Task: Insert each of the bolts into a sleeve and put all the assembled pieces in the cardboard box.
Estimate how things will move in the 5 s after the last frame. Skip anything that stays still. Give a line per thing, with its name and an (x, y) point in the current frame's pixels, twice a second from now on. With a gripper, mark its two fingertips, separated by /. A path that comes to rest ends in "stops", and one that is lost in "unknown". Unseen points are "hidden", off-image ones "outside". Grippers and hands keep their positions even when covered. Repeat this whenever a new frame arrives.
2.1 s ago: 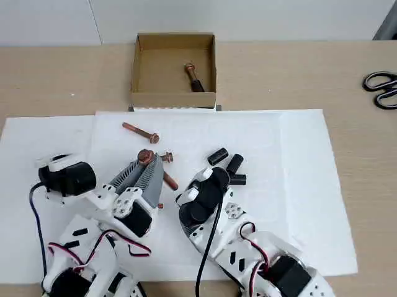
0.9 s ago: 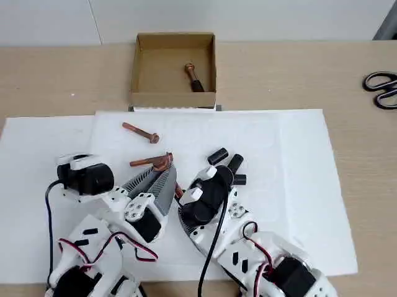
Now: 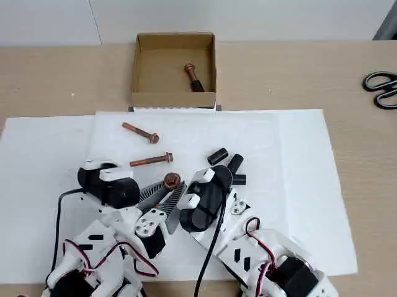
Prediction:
copper bolt: (185, 194) (193, 194) (199, 193) (204, 187) (208, 185) hidden (235, 110) (217, 69) (195, 65) hidden hidden
black sleeve: hidden hidden hidden (204, 188) (207, 184) hidden (234, 108) (215, 66) (194, 62) hidden hidden
left gripper: (171, 181)/(184, 182) (171, 181)/(188, 191) (168, 179)/(191, 193) (152, 171)/(178, 178) (132, 167)/(138, 167) (128, 170)/(133, 170) stops
right gripper: (187, 202)/(199, 191) (190, 201)/(203, 190) (194, 199)/(206, 188) (198, 194)/(211, 183) (206, 186)/(219, 176) (230, 166)/(244, 161) (226, 122)/(243, 117) (209, 72)/(224, 68) (189, 68)/(203, 63) (184, 74)/(199, 68) (183, 79)/(200, 72)

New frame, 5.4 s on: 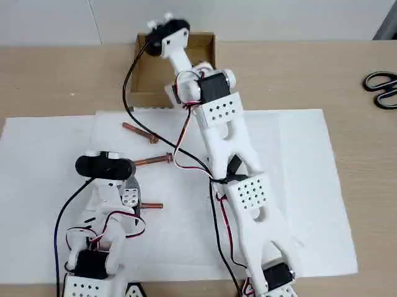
black sleeve: hidden hidden hidden (218, 157) (218, 157) (218, 157) (218, 157) (218, 156) (227, 148) (251, 162) (280, 196)
left gripper: (127, 170)/(132, 170) (124, 170)/(129, 170) (124, 170)/(129, 170) (124, 170)/(129, 170) (124, 170)/(129, 170) (124, 170)/(129, 170) (124, 170)/(129, 170) (123, 170)/(128, 170) (122, 171)/(127, 171) (119, 172)/(124, 172) (121, 168)/(124, 170)
right gripper: (182, 83)/(201, 75) (177, 90)/(199, 87) (193, 126)/(211, 114) (205, 148)/(219, 132) (205, 152)/(222, 137) (206, 156)/(224, 144) (209, 160)/(224, 149) (211, 159)/(224, 151) (220, 150)/(233, 142) (245, 162)/(258, 155) (275, 195)/(288, 188)

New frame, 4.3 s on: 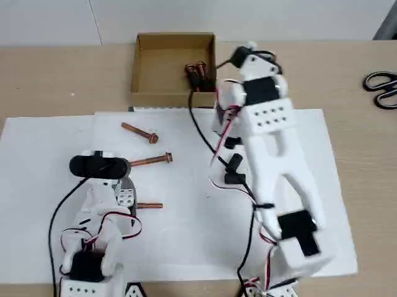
copper bolt: (152, 160) (152, 160) (152, 160) (152, 160) (152, 160) (152, 160) hidden hidden hidden hidden (130, 150)
black sleeve: (233, 142) (279, 191) (283, 202) (288, 213) (290, 217) (290, 217) (290, 217) (290, 214) (291, 210) hidden (263, 183)
left gripper: (122, 171)/(127, 171) (116, 173)/(121, 173) (128, 159)/(127, 165) (140, 145)/(134, 156) (153, 145)/(146, 159) (158, 151)/(154, 164) (158, 154)/(157, 164) (158, 150)/(157, 157) (152, 136)/(153, 143) (138, 130)/(145, 135) (124, 142)/(137, 144)
right gripper: (226, 143)/(239, 135) (273, 190)/(286, 184) (278, 202)/(291, 195) (283, 214)/(295, 206) (285, 218)/(297, 211) (285, 218)/(297, 211) (285, 218)/(297, 211) (285, 215)/(297, 208) (276, 205)/(291, 201) (261, 196)/(278, 193) (252, 186)/(270, 181)

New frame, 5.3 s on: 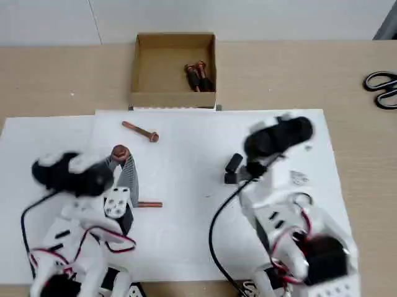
copper bolt: (125, 166) (130, 163) (140, 167) (150, 171) (153, 173) (160, 176) (171, 191) (176, 195) (182, 198) (186, 198) (189, 196)
black sleeve: (256, 171) hidden hidden (176, 196) (176, 195) (176, 195) hidden hidden hidden hidden (185, 194)
left gripper: (117, 155)/(130, 155) (115, 153)/(128, 148) (125, 157)/(138, 152) (135, 160)/(148, 156) (137, 161)/(150, 157) (146, 164)/(159, 161) (158, 177)/(171, 176) (163, 181)/(176, 180) (164, 179)/(179, 188) (156, 174)/(167, 180) (146, 168)/(151, 168)
right gripper: (246, 174)/(263, 168) (195, 179)/(209, 170) (182, 190)/(196, 179) (169, 201)/(183, 189) (170, 200)/(184, 189) (169, 200)/(183, 188) (170, 199)/(184, 187) (171, 199)/(184, 187) (173, 200)/(186, 188) (176, 200)/(189, 189) (179, 199)/(193, 189)

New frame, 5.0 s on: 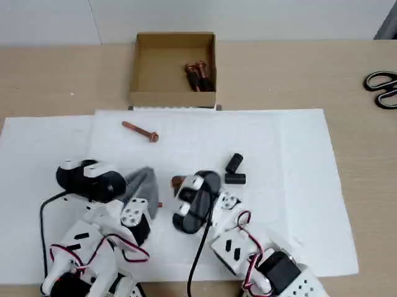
copper bolt: (189, 196) hidden hidden (238, 116) (216, 69) (193, 60) (187, 72) hidden hidden hidden (176, 86)
black sleeve: (185, 194) hidden hidden (236, 114) (214, 65) (192, 59) (185, 69) hidden hidden hidden (180, 90)
left gripper: (146, 168)/(151, 168) (134, 171)/(139, 171) (124, 173)/(129, 173) (124, 173)/(129, 173) (124, 173)/(129, 173) (124, 173)/(129, 173) (124, 173)/(129, 173) (124, 173)/(129, 173) (123, 175)/(128, 175) (122, 176)/(127, 177) (120, 177)/(125, 178)
right gripper: (179, 199)/(193, 189) (209, 184)/(223, 177) (234, 167)/(249, 162) (225, 116)/(244, 112) (207, 69)/(222, 64) (185, 64)/(200, 59) (180, 74)/(194, 67) (172, 80)/(192, 69) (182, 104)/(200, 90) (191, 127)/(208, 111) (211, 148)/(226, 131)

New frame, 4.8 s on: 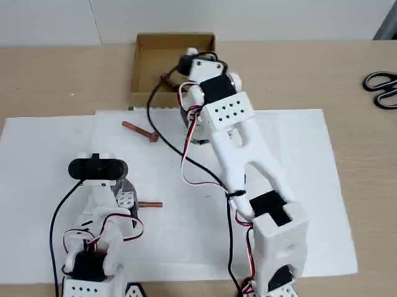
black sleeve: hidden (234, 163) (234, 163) (234, 163) (234, 163) (234, 163) (233, 162) (231, 158) (242, 156) (257, 153) (274, 180)
left gripper: (121, 177)/(126, 178) (119, 177)/(124, 178) (119, 177)/(124, 178) (119, 177)/(124, 178) (119, 177)/(124, 178) (119, 177)/(124, 178) (119, 177)/(124, 178) (119, 177)/(124, 178) (115, 174)/(121, 174) (111, 169)/(116, 170) (91, 149)/(98, 148)
right gripper: (197, 142)/(213, 124) (219, 155)/(235, 139) (228, 162)/(246, 148) (229, 160)/(249, 149) (226, 160)/(247, 152) (225, 163)/(244, 156) (224, 163)/(241, 158) (223, 160)/(239, 156) (235, 157)/(250, 153) (250, 154)/(265, 149) (267, 180)/(281, 175)

